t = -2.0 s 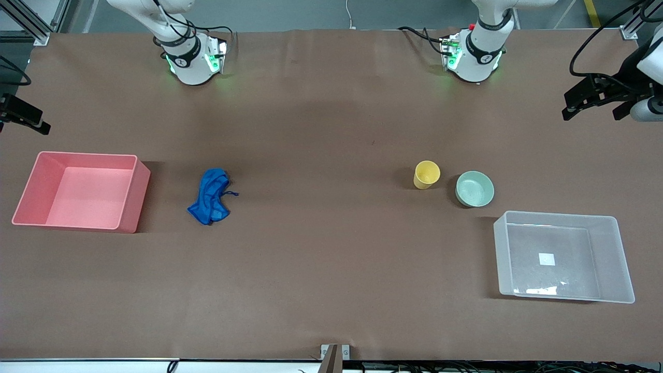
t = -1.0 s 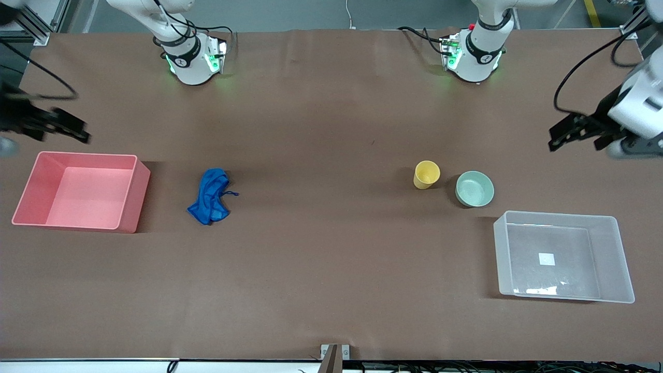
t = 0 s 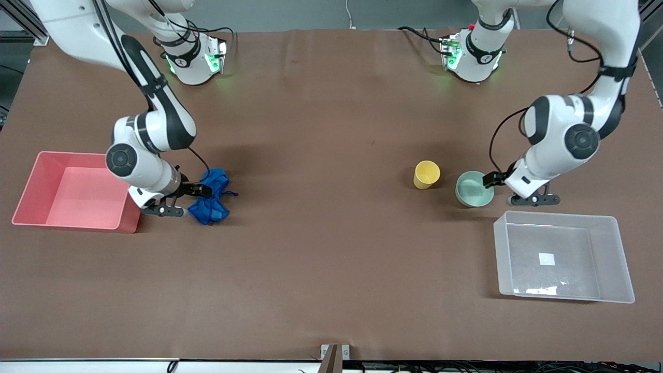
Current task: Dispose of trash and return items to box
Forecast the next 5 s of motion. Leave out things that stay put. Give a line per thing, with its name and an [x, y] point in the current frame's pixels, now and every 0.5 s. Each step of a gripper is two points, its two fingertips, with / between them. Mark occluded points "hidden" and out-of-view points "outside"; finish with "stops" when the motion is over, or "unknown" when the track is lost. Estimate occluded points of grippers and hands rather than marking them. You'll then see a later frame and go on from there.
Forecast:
blue cloth: [211, 197] [211, 197] [211, 198] [144, 192] [74, 186] [73, 188] [104, 191] [108, 191] stops
mint green bowl: [474, 189] [474, 189] [474, 191] [503, 208] [532, 226] [549, 246] [548, 255] [540, 254] stops
robot's left gripper: [487, 186]/[515, 185] [480, 193]/[502, 192] [488, 192]/[490, 192] [509, 178]/[510, 178] [553, 212]/[554, 212] [576, 246]/[577, 246] [564, 253]/[565, 253] [553, 249]/[556, 249] [568, 244]/[592, 243] [522, 193]/[558, 196] [446, 177]/[476, 179]
robot's right gripper: [181, 193]/[207, 195] [200, 194]/[217, 195] [205, 194]/[209, 195] [157, 188]/[162, 189] [39, 177]/[44, 177] [69, 187]/[73, 187] [98, 188]/[107, 187] [72, 192]/[100, 194] [43, 166]/[79, 170] outside/[41, 124] outside/[32, 123]

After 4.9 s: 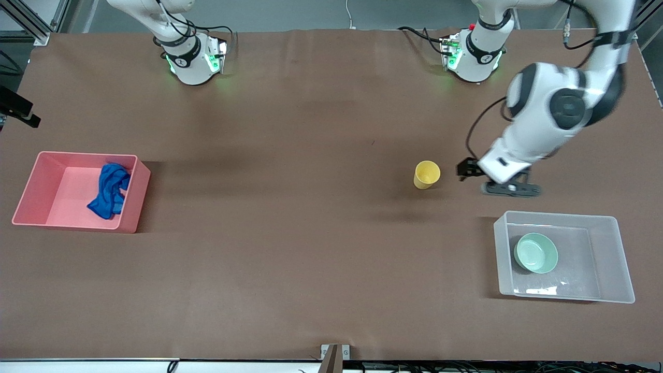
yellow cup: [427, 174] [427, 174] [426, 175] [431, 180] [480, 201] [536, 233] [555, 248] [548, 252] stops
robot's left gripper: [462, 178]/[493, 181] [431, 173]/[458, 176] [430, 176]/[446, 178] [437, 182]/[438, 182] [486, 200]/[487, 200] [551, 239]/[553, 239] [565, 251]/[566, 251] [555, 252]/[561, 252] [561, 252]/[590, 253] [574, 197]/[611, 202] [575, 143]/[620, 148]

